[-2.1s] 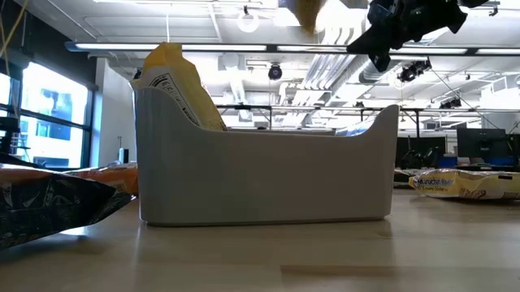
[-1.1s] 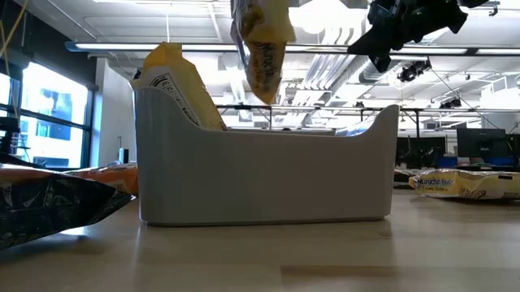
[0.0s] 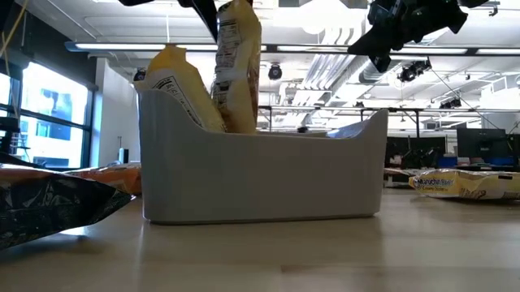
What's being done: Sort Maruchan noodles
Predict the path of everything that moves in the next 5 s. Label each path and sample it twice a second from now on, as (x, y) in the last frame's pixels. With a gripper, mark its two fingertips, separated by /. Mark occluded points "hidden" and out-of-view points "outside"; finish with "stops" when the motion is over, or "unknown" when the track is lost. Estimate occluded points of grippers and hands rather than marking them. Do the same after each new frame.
yellow noodle packet: (237, 81) (234, 96) (230, 111) (212, 112) (194, 110) (191, 112) (188, 114) (184, 116) (180, 117) stops
yellow noodle packet: (189, 122) (170, 121) (152, 120) (128, 118) (109, 117) (108, 116) (108, 116) stops
light grey plastic bin: (261, 169) (250, 168) (239, 167) (220, 167) (202, 168) stops
robot's left gripper: (235, 67)/(242, 65) (240, 78)/(247, 76) (229, 103)/(238, 102) (204, 106)/(213, 106) (187, 104)/(211, 104) (172, 100)/(201, 101) (167, 85)/(195, 84) (155, 33)/(179, 30) outside (242, 34)/(242, 34) (240, 45)/(240, 45)
robot's right gripper: (348, 51)/(348, 51) (348, 51)/(348, 51) (348, 51)/(348, 51) (348, 51)/(348, 51) (348, 51)/(348, 51) (348, 51)/(348, 51) (348, 51)/(348, 52) (348, 52)/(348, 52) (348, 54)/(348, 54) (350, 72)/(350, 72) (412, 132)/(420, 133)

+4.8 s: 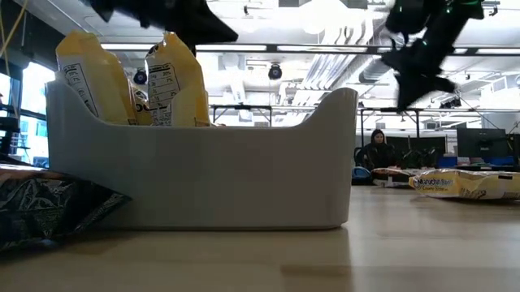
red, brown and white noodle packet: (402, 178) (402, 178) (399, 177) (383, 170) hidden (303, 108) (296, 98) (297, 90) (298, 83) (292, 81) (278, 88)
robot's left gripper: (238, 38)/(238, 38) (239, 52)/(239, 52) (240, 49)/(240, 49) (239, 52)/(240, 51) (239, 46)/(244, 35) (250, 72)/(259, 56) (280, 83)/(294, 69) (278, 90)/(293, 80) (287, 80)/(298, 73) (293, 78)/(293, 78) (276, 83)/(276, 83)
robot's right gripper: (395, 112)/(397, 113) (412, 166)/(424, 161) (403, 189)/(416, 185) (379, 168)/(380, 168) (317, 108)/(317, 108) (299, 82)/(299, 82) (294, 73)/(294, 73) (290, 62)/(290, 62) (287, 52)/(287, 52) (286, 50)/(287, 55) (298, 24)/(300, 37)

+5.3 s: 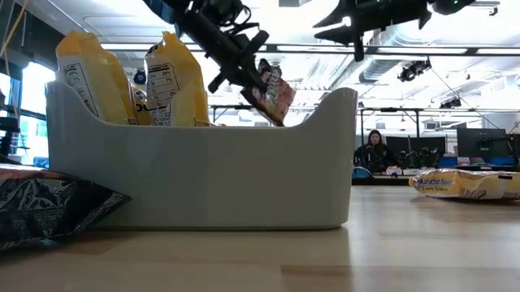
red, brown and white noodle packet: (269, 92) (253, 92) (251, 118) (242, 135) (241, 134) (238, 134) hidden hidden hidden hidden hidden
robot's left gripper: (265, 90)/(265, 90) (249, 87)/(249, 87) (246, 110)/(246, 110) (246, 126)/(246, 126) (240, 131)/(240, 131) (234, 117)/(235, 117) (237, 137)/(237, 137) (235, 140)/(235, 140) (235, 141)/(235, 141) (237, 147)/(238, 147) (235, 147)/(239, 146)
robot's right gripper: (312, 27)/(314, 35) (318, 44)/(318, 45) (319, 45)/(319, 45) (319, 47)/(319, 47) (319, 51)/(319, 51) (319, 51)/(319, 51) (319, 53)/(319, 53) (320, 56)/(320, 56) stops

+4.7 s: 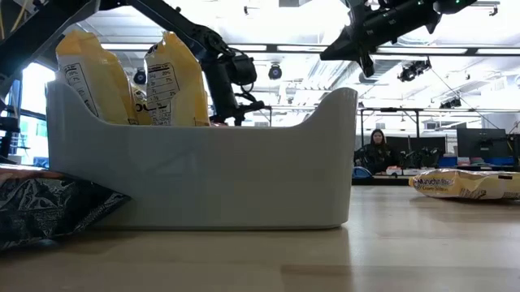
yellow Maruchan creamy chicken packet: (471, 184) (471, 184) (471, 184) (471, 184) (471, 184) (471, 184) (471, 184) (471, 184) (464, 184) (450, 183) (426, 183)
robot's left gripper: (236, 147)/(238, 147) (235, 147)/(241, 146) (236, 143)/(243, 141) (240, 126)/(241, 126) (248, 101)/(248, 101) (246, 78)/(246, 78) (216, 68)/(216, 68) (205, 78)/(205, 78) stops
robot's right gripper: (320, 58)/(320, 58) (320, 58)/(320, 58) (320, 58)/(320, 58) (320, 58)/(320, 58) (321, 57)/(321, 57) (320, 53)/(320, 53) (322, 63)/(322, 63) (382, 103)/(386, 106) (452, 147)/(476, 153) (418, 162)/(442, 175) (423, 124)/(446, 137)

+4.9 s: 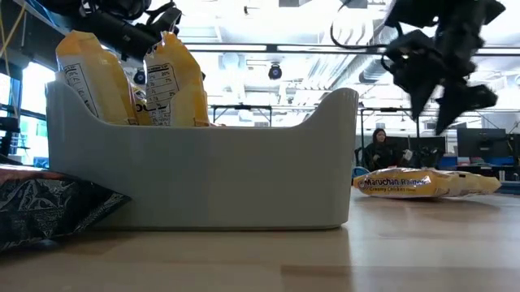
robot's right gripper: (413, 120)/(434, 134) (434, 144)/(471, 156) (511, 79)/outside outside outside outside outside outside outside outside outside

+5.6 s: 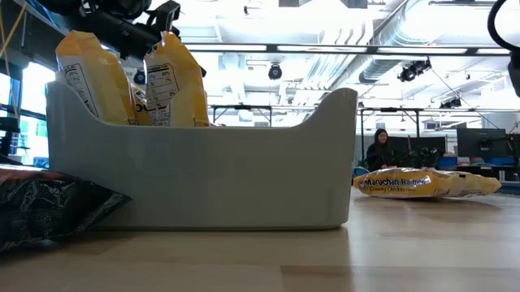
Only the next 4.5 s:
yellow Maruchan creamy chicken packet: (426, 183) (426, 183) (426, 183) (426, 183) (426, 183) (426, 183) (420, 183) (412, 183) (404, 183) (397, 183)
red and black Fire Noodle packet: hidden hidden hidden (421, 185) (412, 184) (409, 183) (402, 184) (392, 184) (383, 184) (377, 184)
robot's left gripper: (206, 74)/(206, 74) (206, 74)/(206, 74) (206, 74)/(206, 74) (211, 62)/(211, 62) (217, 44)/(218, 37) stops
robot's right gripper: outside outside outside (418, 19)/(418, 19) (362, 19)/(362, 19) (444, 93)/(482, 112) (432, 158)/(475, 182) (402, 168)/(435, 192) (392, 170)/(421, 191) (378, 182)/(399, 198)

